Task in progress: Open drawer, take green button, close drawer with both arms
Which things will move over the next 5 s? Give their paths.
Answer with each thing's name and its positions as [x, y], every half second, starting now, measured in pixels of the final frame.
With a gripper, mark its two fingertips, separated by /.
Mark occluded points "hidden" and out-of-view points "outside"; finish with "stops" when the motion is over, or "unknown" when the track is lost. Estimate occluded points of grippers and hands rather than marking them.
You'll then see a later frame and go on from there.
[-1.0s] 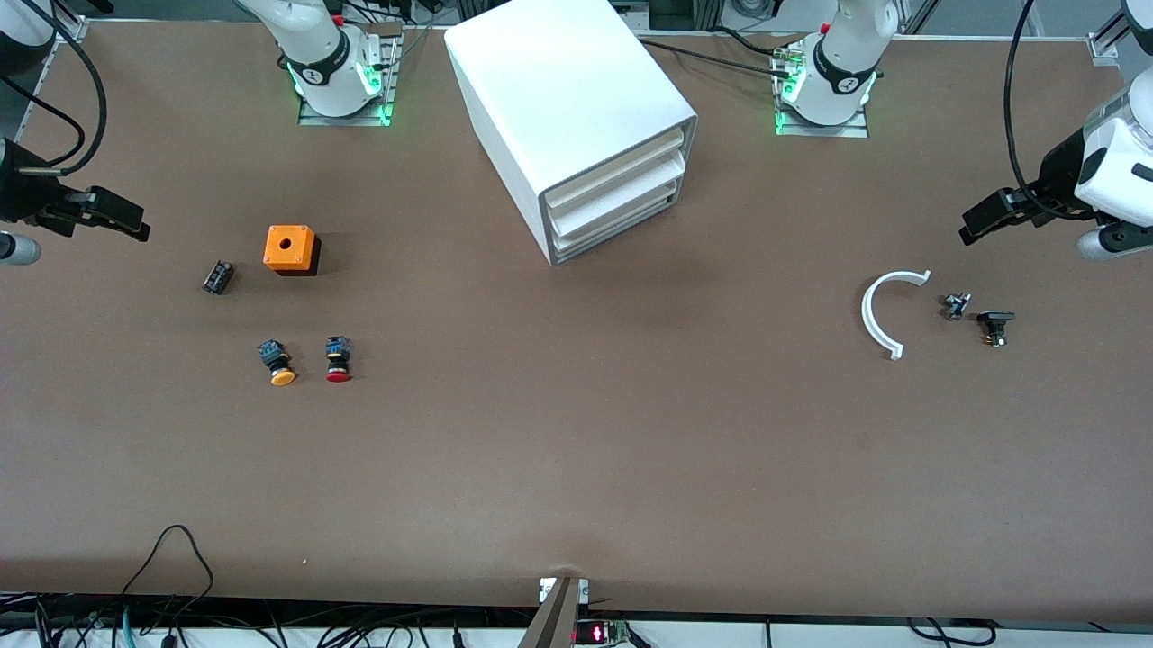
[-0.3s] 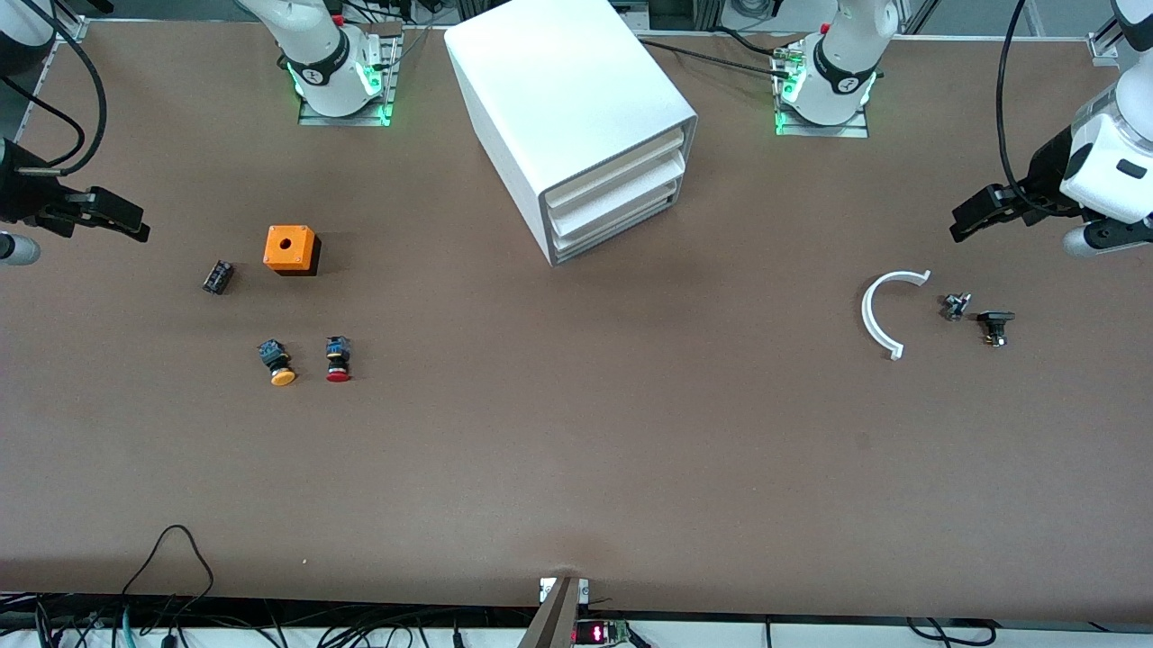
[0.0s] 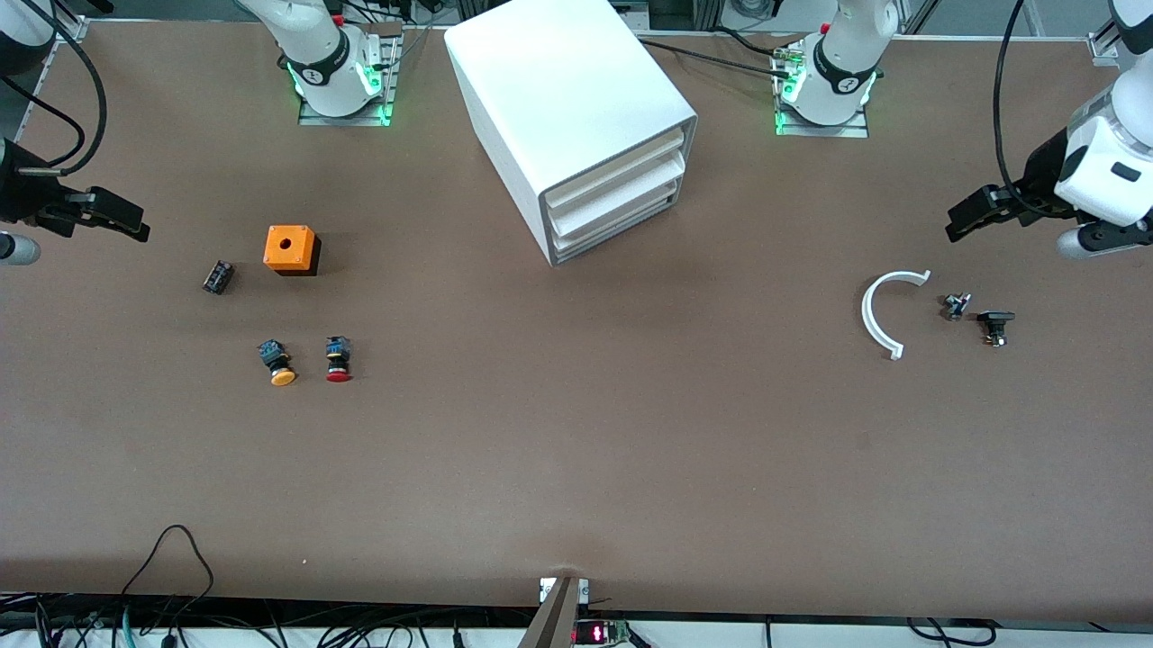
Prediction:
white bottom drawer: [585, 182] [585, 182] [585, 182] [585, 182] [585, 182] [592, 191] [608, 211] [624, 232] [634, 245] stops
robot's left gripper: [950, 234]/[1016, 220] [902, 254]/[962, 244] [774, 262]/[811, 266] [666, 232]/[692, 244] [624, 197]/[649, 210] [623, 194]/[633, 201] [673, 263]/[677, 266] [708, 294]/[728, 307] [877, 261]/[930, 289] [938, 206]/[1009, 217] [947, 214]/[1018, 217]
robot's right gripper: [74, 231]/[143, 236] [76, 231]/[145, 236] [79, 233]/[147, 238] [85, 236]/[152, 240] [97, 238]/[164, 241] [173, 273]/[238, 267] [299, 324]/[359, 296] [472, 310]/[513, 265] [590, 295]/[605, 247] [600, 295]/[603, 248] [609, 287]/[610, 242]

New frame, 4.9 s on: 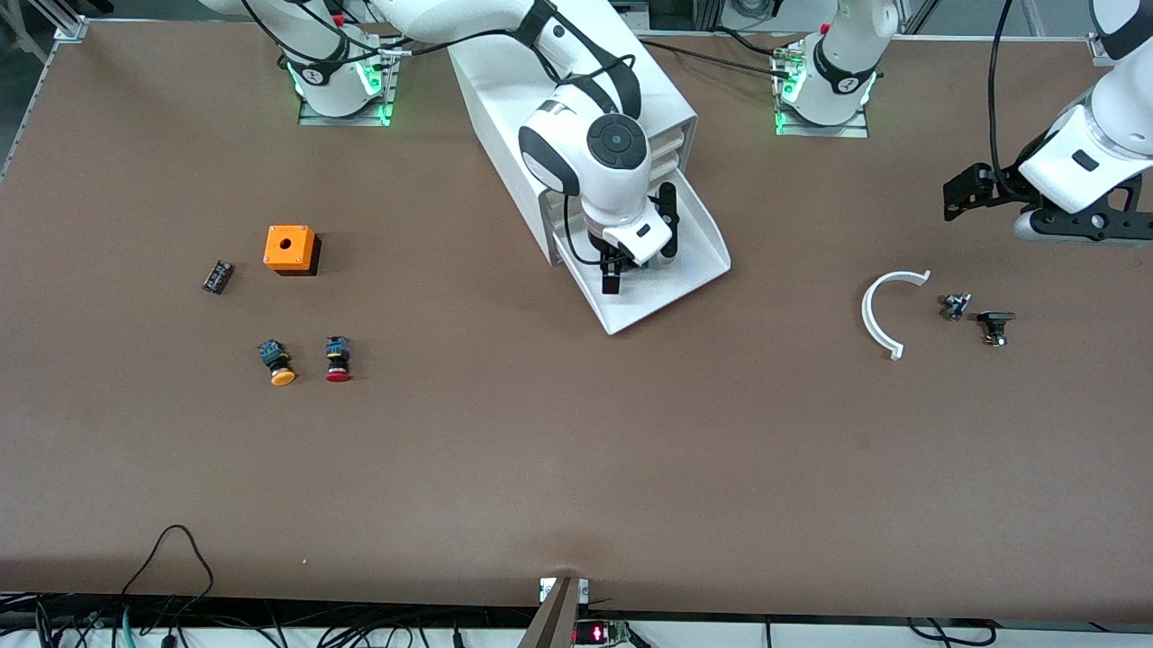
white bottom drawer: [634, 245] [634, 245] [634, 245] [634, 245] [634, 245] [634, 245] [634, 245] [634, 245] [628, 237] [607, 209] [585, 182]
green push button: hidden hidden hidden [629, 261] [629, 261] hidden hidden hidden [384, 340] stops
robot's left gripper: [949, 214]/[1020, 218] [941, 214]/[1010, 218] [943, 215]/[1013, 219] [944, 216]/[1014, 219] [946, 216]/[1016, 220] [937, 229]/[1005, 233] [872, 289]/[926, 288] [733, 333]/[777, 322] [687, 318]/[729, 308] [646, 269]/[689, 264] [621, 219]/[664, 219]
robot's right gripper: [608, 288]/[610, 242] [613, 283]/[613, 238] [614, 282]/[614, 238] [620, 282]/[621, 258] [615, 292]/[617, 271] [567, 315]/[578, 295] [408, 356]/[430, 343] [376, 347]/[399, 344] [369, 341]/[404, 343] [336, 334]/[390, 342] [231, 324]/[291, 341]

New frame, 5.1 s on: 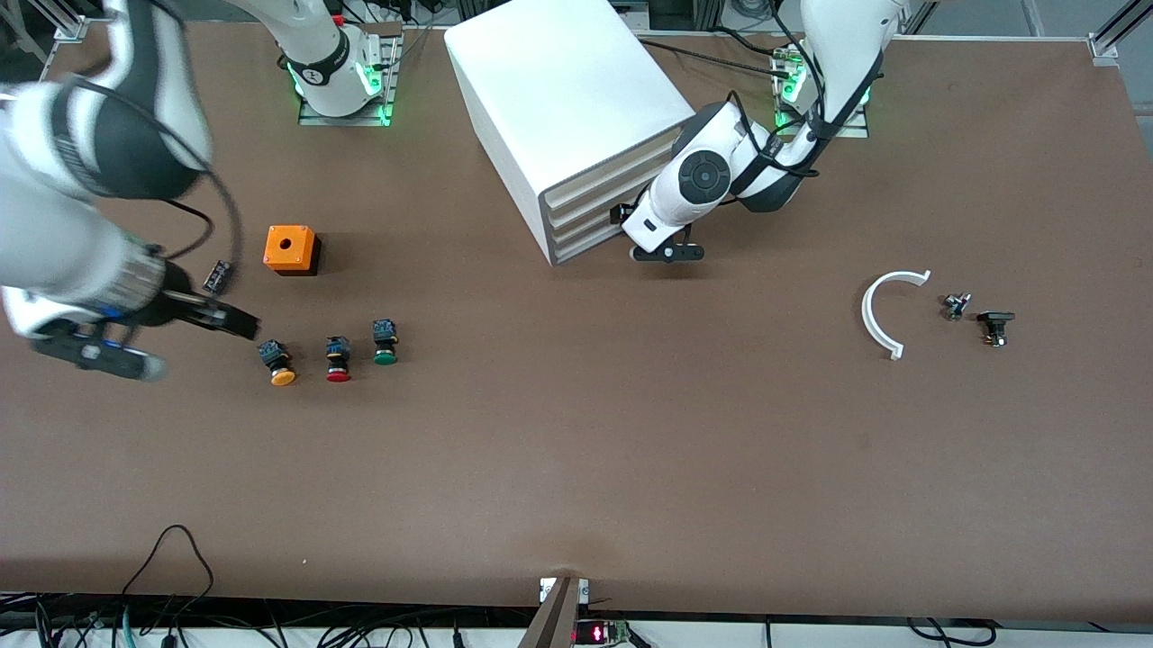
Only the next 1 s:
robot's left gripper: [623, 222]/[666, 221] [735, 319]/[781, 308] [927, 251]/[989, 253]
robot's right gripper: [185, 313]/[245, 331] [110, 268]/[178, 280] [88, 257]/[158, 260]

